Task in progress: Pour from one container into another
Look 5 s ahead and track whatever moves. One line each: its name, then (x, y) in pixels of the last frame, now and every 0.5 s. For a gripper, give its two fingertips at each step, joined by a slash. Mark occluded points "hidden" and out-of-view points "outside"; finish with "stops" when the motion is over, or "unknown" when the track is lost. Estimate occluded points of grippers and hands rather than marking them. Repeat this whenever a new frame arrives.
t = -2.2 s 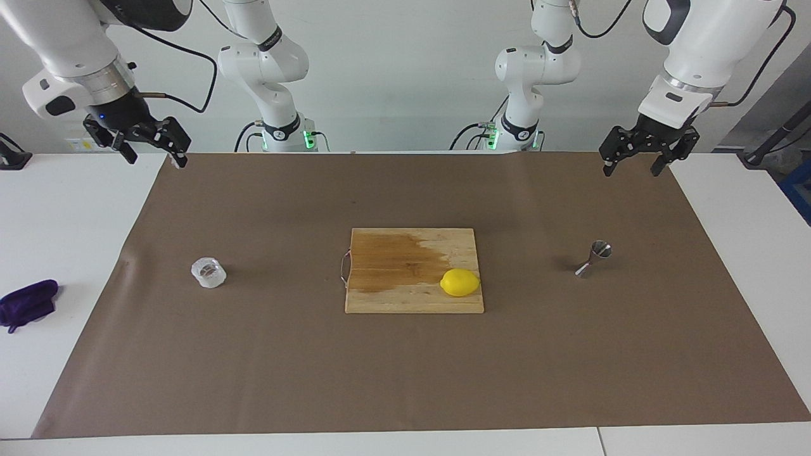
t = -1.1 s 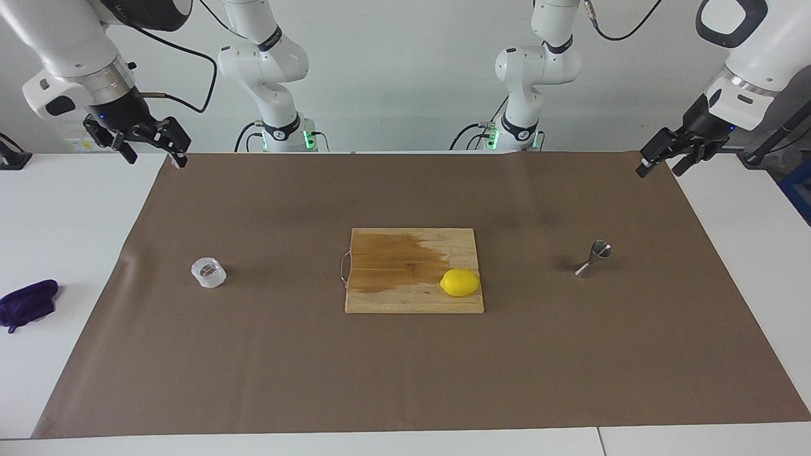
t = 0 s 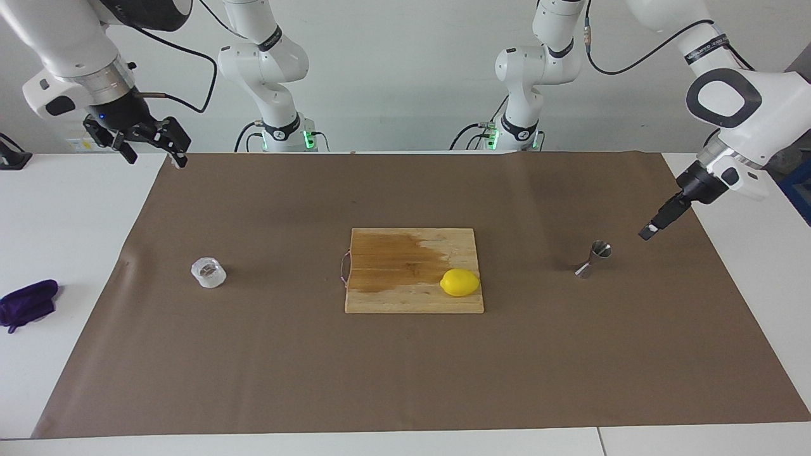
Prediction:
robot's left gripper: (645, 236)/(655, 225) (648, 249)/(638, 231) (644, 260)/(627, 239) (650, 253)/(626, 230) (640, 254)/(612, 230) (618, 259)/(593, 234) (612, 263)/(588, 240) (606, 266)/(585, 246) (603, 266)/(586, 250) stops

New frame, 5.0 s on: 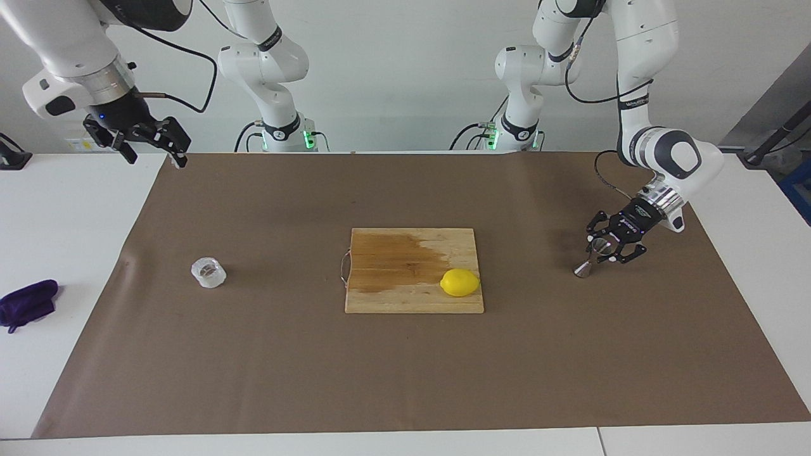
metal jigger: (592, 258) (597, 253) (595, 254) (576, 259) (546, 256) (508, 248) (471, 240) (438, 232) (418, 241) (419, 252) (430, 263)
robot's left gripper: (599, 264)/(587, 253) (597, 262)/(589, 255) (596, 263)/(588, 256) (576, 272)/(569, 265) (546, 269)/(537, 261) (503, 262)/(494, 256) (470, 253)/(462, 246) (437, 242)/(430, 236) (413, 253)/(407, 248) (412, 268)/(408, 264) (424, 281)/(420, 278)

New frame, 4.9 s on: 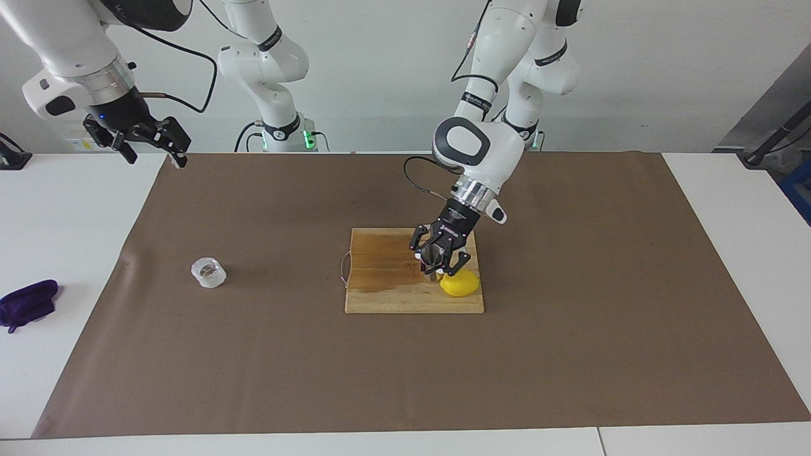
metal jigger: (432, 262) (424, 267) (418, 269) (413, 268) (410, 267) (410, 266) (412, 266) (418, 266) stops
robot's left gripper: (425, 279)/(421, 276) (418, 286)/(413, 283) (412, 288)/(408, 285) (408, 287)/(404, 284) (405, 285)/(401, 282) (409, 286)/(404, 283) (414, 287)/(405, 282) (420, 287)/(407, 279) (432, 283)/(415, 272) (437, 277)/(414, 263) (443, 267)/(415, 251)

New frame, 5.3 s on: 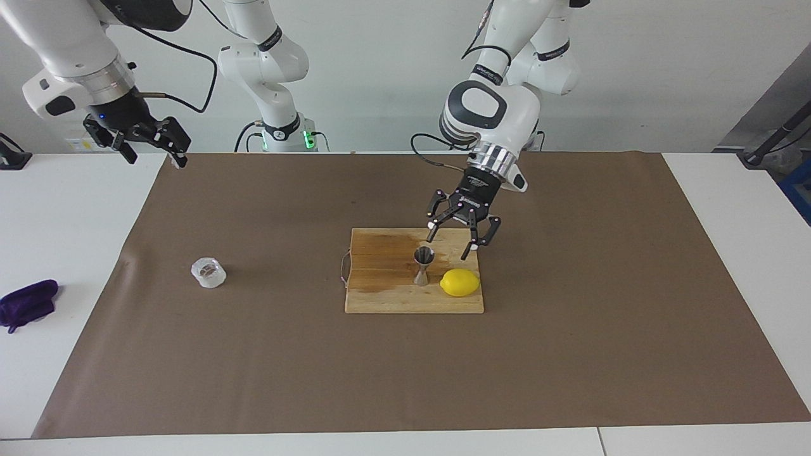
robot's left gripper: (461, 260)/(430, 243) (549, 270)/(509, 258) (633, 279)/(592, 276) (641, 278)/(612, 276) (627, 278)/(618, 275) (651, 273)/(659, 266) (706, 267)/(727, 256) (743, 265)/(768, 252) (774, 265)/(809, 252) outside outside
robot's right gripper: (135, 160)/(182, 163) (135, 160)/(182, 163) (135, 160)/(182, 163) (135, 160)/(182, 163) (135, 160)/(182, 163) (128, 163)/(176, 163) (128, 197)/(170, 184) (147, 209)/(180, 182) (160, 231)/(185, 198) (171, 249)/(191, 217) (171, 270)/(188, 237)

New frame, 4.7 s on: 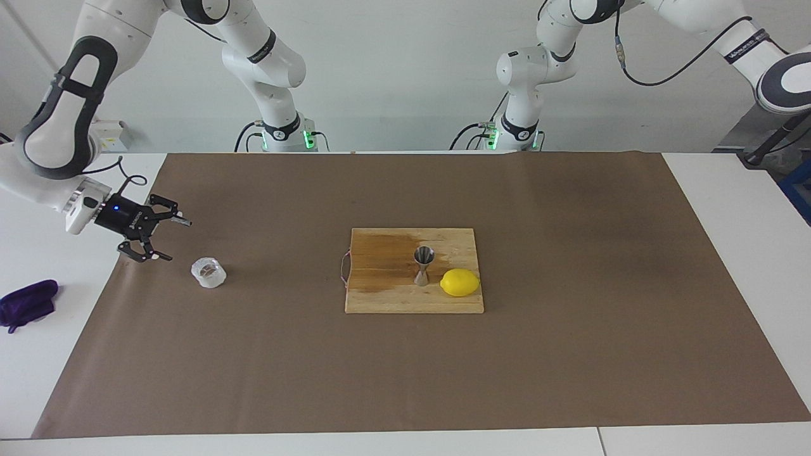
robot's left gripper: outside outside (723, 223)/(779, 224) (643, 220)/(689, 215) (613, 210)/(657, 206) (609, 203)/(652, 200) (604, 199)/(647, 196) (608, 195)/(650, 192) (614, 194)/(654, 190) (604, 194)/(645, 191) (604, 187)/(645, 184)
robot's right gripper: (172, 258)/(190, 226) (177, 280)/(193, 247) (187, 289)/(203, 257) (197, 291)/(213, 259) (199, 291)/(214, 259) (194, 289)/(209, 255) (206, 284)/(219, 252) (205, 286)/(218, 255) (204, 285)/(217, 254) (205, 286)/(218, 254) (210, 282)/(219, 263)

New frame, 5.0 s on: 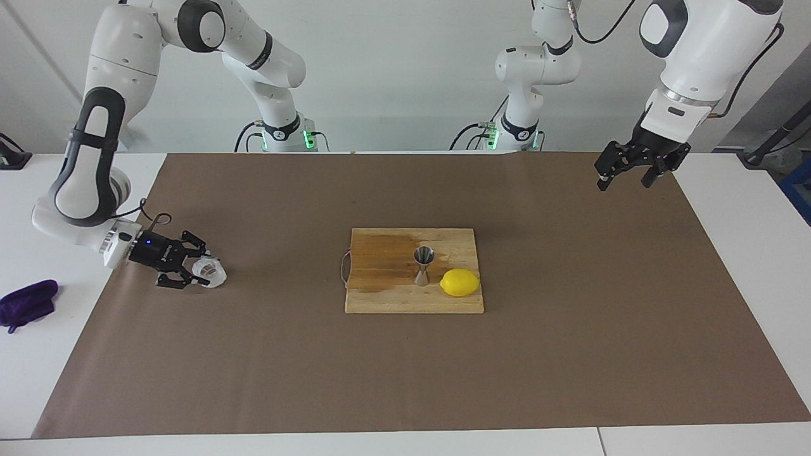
small clear glass: (209, 272) (208, 272) (204, 270) (236, 257) (265, 256) (289, 251) (297, 249) (304, 248) (327, 247) (383, 239) (387, 242)
robot's left gripper: (604, 187)/(645, 184) (609, 185)/(650, 181) (615, 174)/(658, 171) stops
robot's right gripper: (210, 283)/(218, 263) (210, 282)/(218, 265) (205, 280)/(215, 262) (238, 268)/(246, 249) (272, 268)/(279, 249) (297, 262)/(301, 243) (301, 260)/(305, 241) (306, 260)/(311, 240) (332, 259)/(334, 241) (388, 250)/(388, 232) (393, 252)/(393, 234)

